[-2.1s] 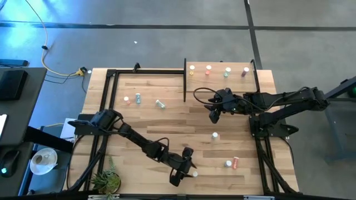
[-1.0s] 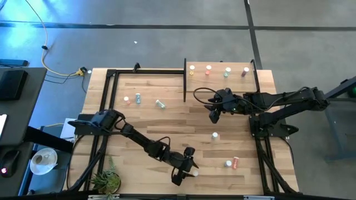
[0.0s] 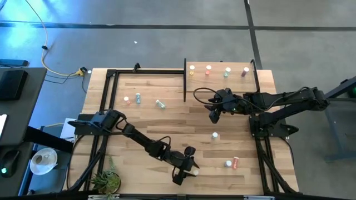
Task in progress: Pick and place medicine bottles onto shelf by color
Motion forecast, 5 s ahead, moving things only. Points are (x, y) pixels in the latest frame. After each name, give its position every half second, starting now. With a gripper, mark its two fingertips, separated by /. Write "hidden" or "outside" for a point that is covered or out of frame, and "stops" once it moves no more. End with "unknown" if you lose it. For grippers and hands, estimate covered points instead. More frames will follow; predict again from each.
yellow bottle with white cap: (195, 173) (198, 160) (200, 146) (202, 132) (196, 93) (190, 69) (192, 76) stops
robot's left gripper: (199, 169)/(196, 177) (200, 167)/(198, 171) (204, 155)/(202, 159) (205, 128)/(204, 133) (198, 88)/(198, 93) (191, 66)/(192, 70) (194, 73)/(195, 77) stops
robot's right gripper: (205, 106)/(208, 101) (205, 106)/(208, 101) (210, 99)/(214, 94) (214, 97)/(218, 92) (215, 95)/(218, 89) stops

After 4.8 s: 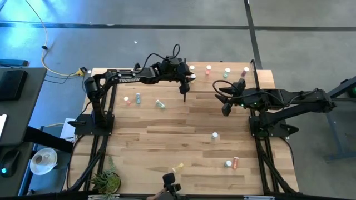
robot's left gripper: (193, 74)/(194, 78) (193, 74)/(194, 78) (192, 73)/(194, 79) (188, 72)/(190, 78) (183, 82)/(184, 88) (181, 101)/(181, 108) (181, 111)/(181, 118) stops
robot's right gripper: (215, 95)/(219, 89) (215, 95)/(219, 89) (215, 95)/(219, 89) (215, 95)/(219, 89) (215, 105)/(218, 100) (219, 120)/(221, 114) (218, 133)/(220, 127) (217, 138)/(219, 130) (215, 138)/(217, 130) stops

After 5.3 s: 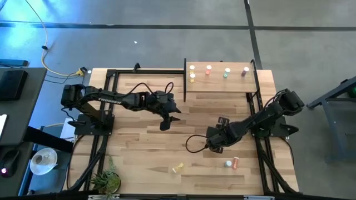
grey-green bottle with white cap: hidden hidden (211, 124) (219, 93) (226, 77) hidden hidden hidden hidden hidden hidden
robot's left gripper: (181, 113)/(180, 120) (175, 107)/(175, 114) (168, 102)/(168, 109) (169, 105)/(169, 112) stops
robot's right gripper: (214, 137)/(215, 132) (214, 137)/(215, 133) (209, 124)/(211, 120) (219, 92)/(222, 88) (229, 80)/(232, 78) (229, 80)/(233, 78) (227, 82)/(230, 80) stops

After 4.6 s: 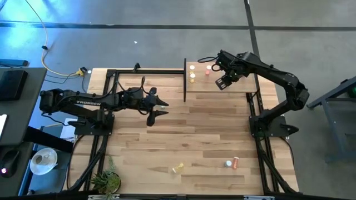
robot's right gripper: (227, 82)/(231, 80) (226, 82)/(231, 79) (224, 77)/(230, 73) (221, 88)/(226, 83) (221, 109)/(225, 103) (220, 124)/(223, 117) (221, 133)/(224, 126) (223, 141)/(226, 134) (222, 154)/(224, 146) (225, 161)/(227, 153) (226, 164)/(228, 156)

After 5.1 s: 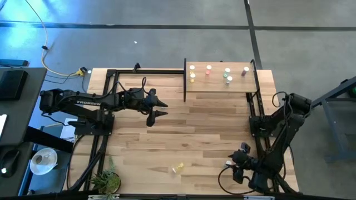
grey bottle with white cap: (228, 164) (228, 164) (228, 164) (227, 162) (226, 156) (227, 147) (235, 122) (242, 97) (247, 81) hidden hidden
robot's right gripper: (226, 164)/(228, 157) (226, 166)/(228, 159) (226, 165)/(229, 159) (227, 166)/(230, 159) (226, 163)/(228, 159) (224, 145)/(227, 142) (224, 121)/(228, 118) (235, 94)/(239, 91) (248, 78)/(252, 77) stops

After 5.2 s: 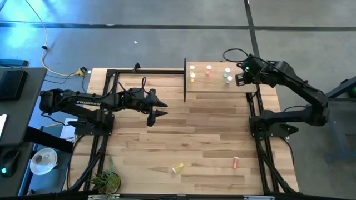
robot's left gripper: (168, 107)/(168, 113) (168, 107)/(168, 113) (168, 107)/(168, 113) (168, 107)/(168, 113) (168, 107)/(168, 113) (168, 107)/(168, 113) (163, 109)/(163, 115) (148, 107)/(151, 112) (134, 108)/(138, 113) (126, 109)/(131, 113) (125, 105)/(130, 107)
robot's right gripper: (246, 77)/(251, 76) (245, 82)/(249, 81) (243, 79)/(247, 79) (243, 80)/(247, 79) (243, 80)/(248, 79) (243, 79)/(249, 78) (242, 76)/(248, 74) (233, 87)/(238, 85) (225, 97)/(230, 94) (222, 99)/(227, 96) (222, 97)/(227, 94)

